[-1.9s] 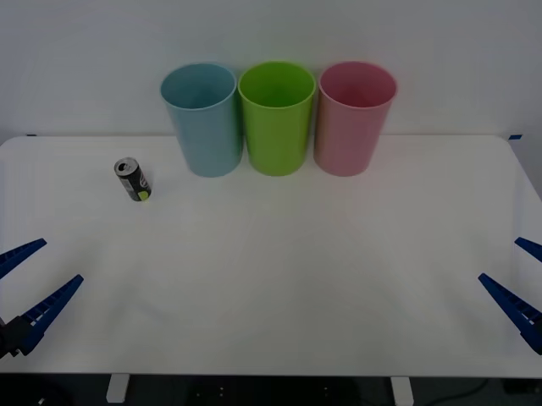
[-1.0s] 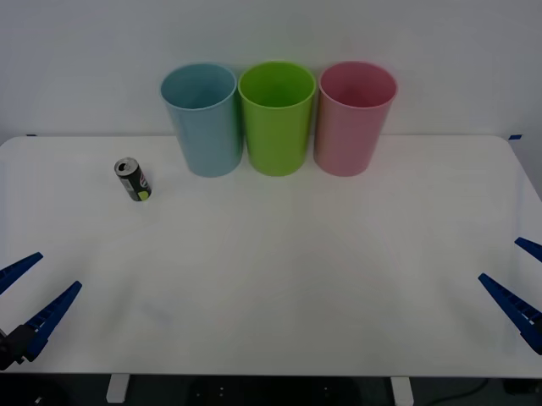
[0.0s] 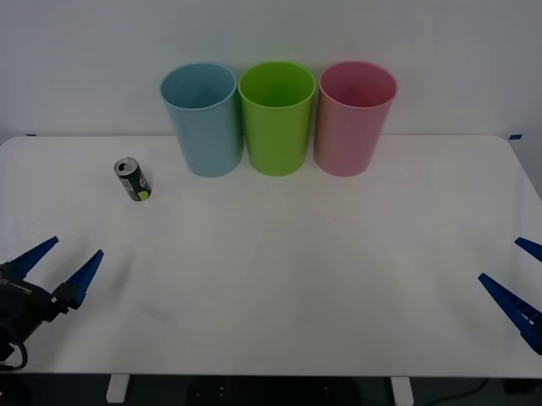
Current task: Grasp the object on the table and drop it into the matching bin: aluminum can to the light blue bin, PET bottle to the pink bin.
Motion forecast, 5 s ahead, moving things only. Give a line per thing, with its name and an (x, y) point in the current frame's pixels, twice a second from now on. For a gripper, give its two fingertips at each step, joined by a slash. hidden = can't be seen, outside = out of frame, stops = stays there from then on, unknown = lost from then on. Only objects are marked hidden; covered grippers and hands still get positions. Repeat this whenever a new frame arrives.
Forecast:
robot's left gripper: (96, 252)/(54, 241) (110, 235)/(70, 227) (121, 226)/(80, 218) (132, 211)/(91, 208) (142, 198)/(101, 196) (148, 188)/(108, 187) (154, 179)/(112, 180) (157, 176)/(116, 176) (148, 176)/(124, 176) (138, 176)/(135, 176) (142, 174)/(140, 174)

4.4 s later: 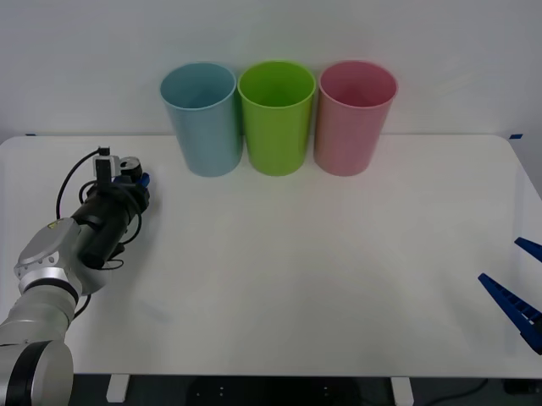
black aluminum can: (135, 178) (132, 175) (130, 172) (127, 159) (122, 125) (117, 90) (130, 61) (158, 46) (174, 37) (181, 33) (183, 32)
robot's left gripper: (138, 176)/(135, 176) (142, 174)/(139, 174) (139, 170)/(137, 170) (131, 153)/(128, 153) (124, 125)/(121, 125) (118, 82)/(115, 82) (136, 47)/(134, 48) (165, 33)/(163, 33) (182, 28)/(179, 27) (188, 24)/(186, 24) (202, 24)/(172, 23)

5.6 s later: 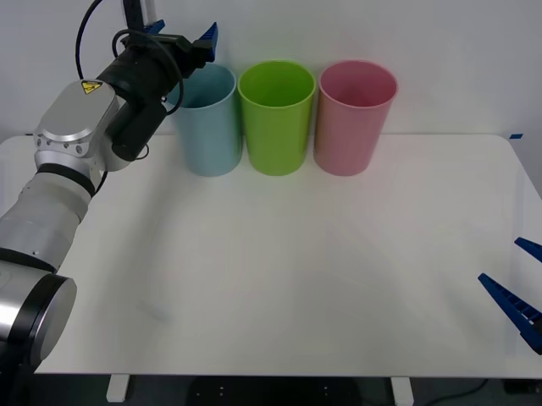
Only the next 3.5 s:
robot's left gripper: (211, 25)/(163, 23) (207, 32)/(161, 31) (183, 62)/(139, 56) (137, 103)/(92, 90) (81, 153)/(38, 132) (37, 219)/outside (36, 263)/outside (46, 276)/(6, 240)

